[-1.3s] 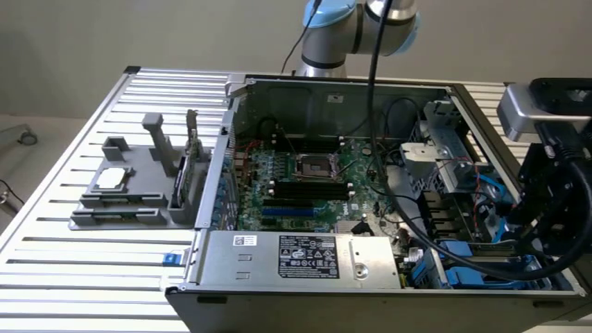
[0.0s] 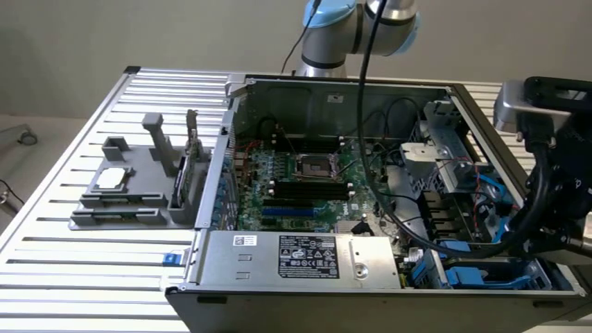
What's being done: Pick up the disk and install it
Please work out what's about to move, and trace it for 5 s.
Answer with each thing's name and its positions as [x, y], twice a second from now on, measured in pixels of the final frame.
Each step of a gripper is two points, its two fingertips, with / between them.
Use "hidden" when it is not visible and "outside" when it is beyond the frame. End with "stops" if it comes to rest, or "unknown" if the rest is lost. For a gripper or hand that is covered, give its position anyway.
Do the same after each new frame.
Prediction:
black hard disk: [560, 248] [555, 248] [549, 247] [542, 245] [535, 243] [528, 240] [522, 236] [515, 233] [508, 229] [501, 225] [493, 218]
gripper: [519, 222]/[521, 246] [519, 223]/[518, 247] [514, 224]/[512, 247] [507, 225]/[504, 247] [501, 225]/[497, 246] [499, 224]/[493, 245] [498, 224]/[490, 243] [497, 224]/[487, 242] [486, 222]/[475, 239] [474, 220]/[464, 235] [463, 217]/[453, 231]

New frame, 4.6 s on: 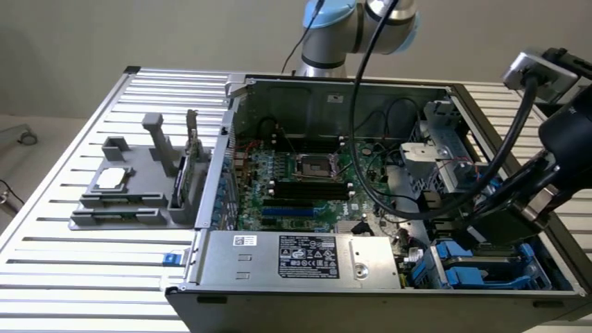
black hard disk: [500, 224] [491, 216] [484, 210] [477, 205] [471, 200] [464, 195] [459, 190] [455, 185] [454, 182] stops
gripper: [472, 219]/[461, 234] [461, 216]/[450, 230] [450, 212]/[440, 224] [440, 207]/[430, 218] [431, 201]/[421, 211] [423, 196]/[413, 204] [423, 192]/[412, 200] [422, 185]/[410, 192] [423, 180]/[410, 187] [426, 179]/[412, 185] [432, 180]/[417, 186]

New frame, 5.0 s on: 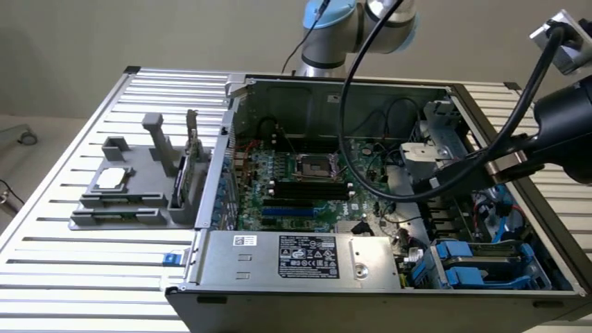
black hard disk: [455, 179] [460, 182] [464, 186] [474, 193] [476, 199] [478, 201] [480, 203] [481, 203] [479, 204] stops
gripper: [432, 180]/[417, 186] [443, 183]/[427, 190] [453, 186]/[436, 194] [462, 194]/[445, 203] [469, 202]/[451, 211] [472, 207]/[454, 215] [476, 213]/[458, 221] [479, 214]/[459, 221] [478, 217]/[458, 222] stops

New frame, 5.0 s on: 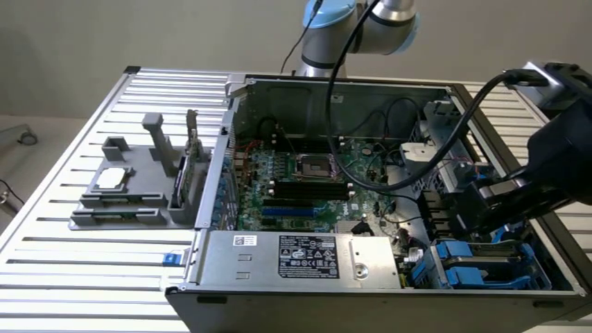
black hard disk: [477, 206] [479, 206] [481, 205] [482, 204] [484, 202] [486, 198] stops
gripper: [477, 221]/[456, 225] [481, 220]/[459, 224] [485, 220]/[463, 223] [490, 219]/[467, 222] [495, 218]/[471, 220] [498, 216]/[473, 218] [501, 216]/[475, 216] [503, 216]/[476, 216] [503, 219]/[476, 218] stops

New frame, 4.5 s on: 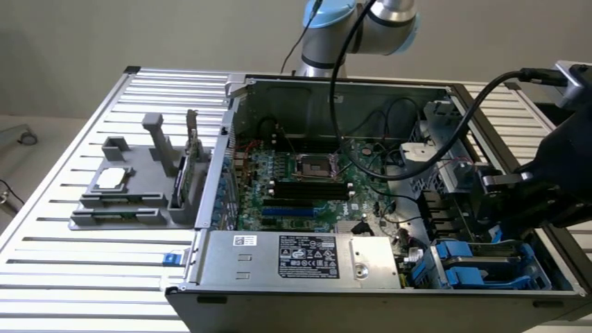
black hard disk: [487, 198] [487, 198] [488, 199] [488, 199] [490, 198] [491, 198] [493, 198] [494, 200] [496, 202] [497, 204] [500, 209]
gripper: [503, 222]/[476, 220] [504, 223]/[477, 221] [506, 224]/[478, 220] [507, 224]/[479, 220] [504, 224]/[484, 220] [505, 225]/[485, 220] [507, 225]/[486, 219] [508, 226]/[487, 219] [510, 227]/[489, 219] [512, 231]/[491, 223] [517, 238]/[495, 229]

